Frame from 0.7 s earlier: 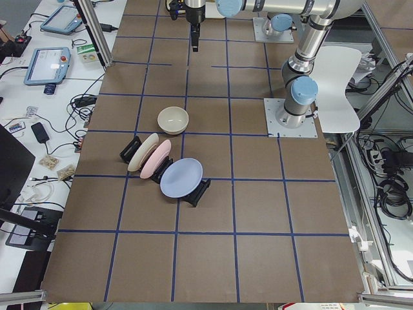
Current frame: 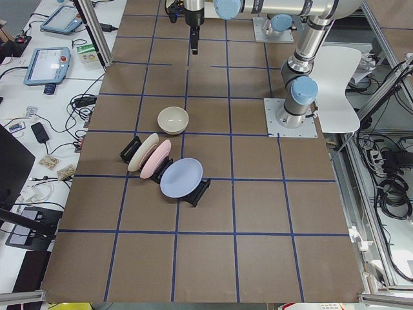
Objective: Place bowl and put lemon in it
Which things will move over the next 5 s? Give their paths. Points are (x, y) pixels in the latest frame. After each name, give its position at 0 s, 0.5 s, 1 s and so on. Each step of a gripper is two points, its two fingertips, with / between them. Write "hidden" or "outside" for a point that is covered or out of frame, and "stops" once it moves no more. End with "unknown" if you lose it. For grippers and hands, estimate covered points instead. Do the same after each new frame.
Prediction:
cream bowl: (173, 120) (173, 120) (173, 120) (173, 120) (173, 120) (175, 120) (177, 114) (177, 96) (180, 81) (183, 66) (185, 57)
right gripper: (194, 54)/(194, 52) (184, 85)/(184, 81) (174, 115)/(174, 110) (171, 132)/(170, 126) (173, 138)/(173, 130) (174, 139)/(174, 132) (173, 130)/(173, 127) (173, 110)/(173, 107) (177, 93)/(176, 90) (181, 77)/(180, 74) (179, 67)/(179, 63)

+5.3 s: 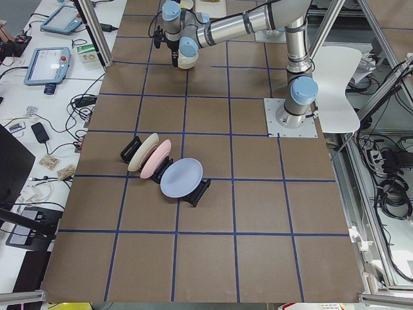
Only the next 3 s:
yellow lemon: hidden (182, 38) (184, 50) (185, 55) (186, 58) stops
right gripper: (175, 67)/(175, 61) (181, 55)/(181, 50) (188, 51)/(188, 47) stops
left gripper: outside (180, 42)/(185, 37) (180, 54)/(187, 49) (181, 58)/(187, 52) (181, 60)/(187, 54) outside outside

